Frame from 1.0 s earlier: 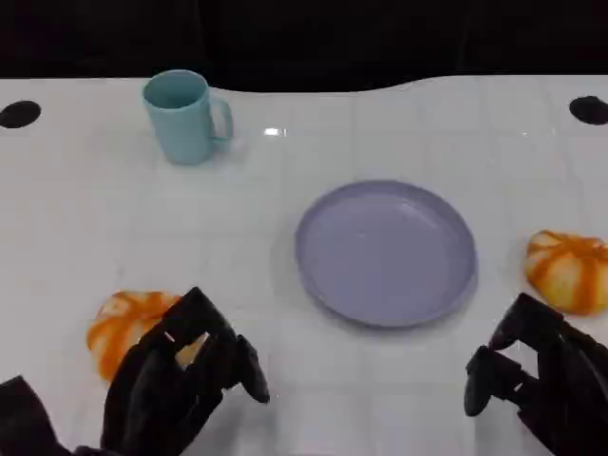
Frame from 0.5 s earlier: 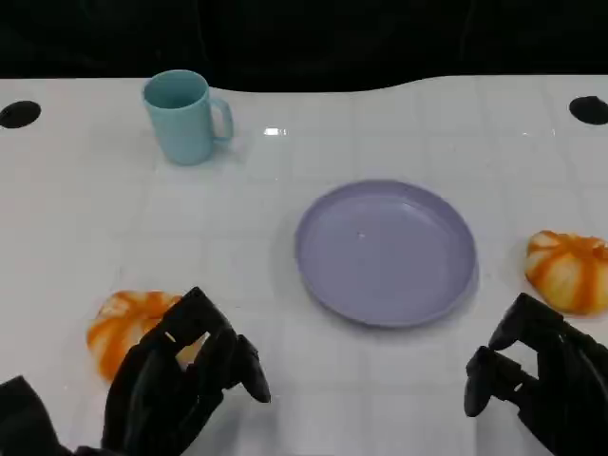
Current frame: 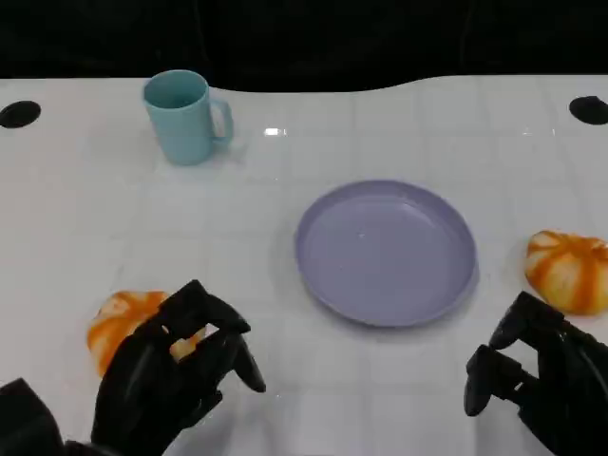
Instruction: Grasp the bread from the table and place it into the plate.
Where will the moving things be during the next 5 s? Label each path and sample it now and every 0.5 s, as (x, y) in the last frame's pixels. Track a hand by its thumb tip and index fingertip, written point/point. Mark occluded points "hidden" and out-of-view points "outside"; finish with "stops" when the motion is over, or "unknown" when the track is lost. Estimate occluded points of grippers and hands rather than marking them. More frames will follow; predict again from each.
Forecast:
orange-striped bread bun: (145, 338) (145, 338) (145, 338) (145, 338) (146, 338) (148, 338) (151, 336) (166, 317) (192, 278) (234, 245) (296, 211)
left robot hand: (261, 389)/(247, 329) (240, 384)/(262, 286) (184, 395)/(228, 272) (159, 411)/(209, 279) (156, 398)/(200, 290) (154, 385)/(191, 300) (151, 373)/(185, 306) (161, 351)/(193, 294) (189, 315)/(216, 265) (231, 281)/(255, 233) (290, 247)/(316, 199)

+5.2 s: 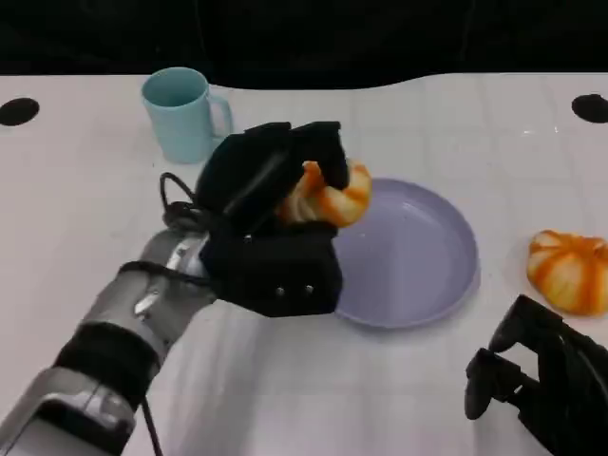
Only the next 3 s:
orange-striped bread bun: (320, 197) (367, 204) (375, 242) (385, 275) stops
left robot hand: (313, 234)/(340, 185) (359, 240)/(388, 195) (369, 254)/(401, 206) (388, 259)/(414, 175) (367, 254)/(395, 175) (338, 270)/(359, 214) (297, 334)/(284, 282)

